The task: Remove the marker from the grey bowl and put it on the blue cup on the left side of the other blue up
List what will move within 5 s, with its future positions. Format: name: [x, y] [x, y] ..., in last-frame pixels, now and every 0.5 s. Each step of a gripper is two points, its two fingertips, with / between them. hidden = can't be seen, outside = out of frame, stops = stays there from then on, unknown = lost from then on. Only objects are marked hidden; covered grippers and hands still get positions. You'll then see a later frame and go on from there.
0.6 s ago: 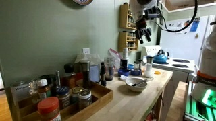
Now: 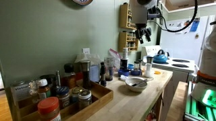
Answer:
black marker: [138, 83] [138, 83] [138, 83] [138, 83] [138, 83] [138, 83] [138, 83] [138, 83] [138, 83] [136, 75] [135, 67]
gripper: [149, 42]/[143, 44] [147, 50]/[142, 52] [147, 62]/[146, 65] [141, 63]/[142, 65] [137, 72]/[144, 75] [138, 82]/[144, 84] [136, 82]/[141, 84] [134, 82]/[137, 84] [134, 83]/[136, 85] [133, 81]/[134, 82] [131, 67]/[131, 67]

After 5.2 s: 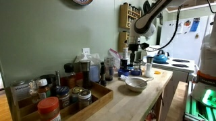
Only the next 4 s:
black marker: [135, 65] [132, 65] [127, 64] [131, 61] [130, 63] [127, 66] [125, 69] stops
gripper: [131, 67]/[131, 67] [130, 67]/[129, 67] [124, 65]/[123, 65] [130, 61]/[129, 61] [128, 62]/[127, 63] [124, 66]/[124, 66] [123, 68]/[122, 69] [121, 70]/[121, 71] [123, 67]/[120, 69]

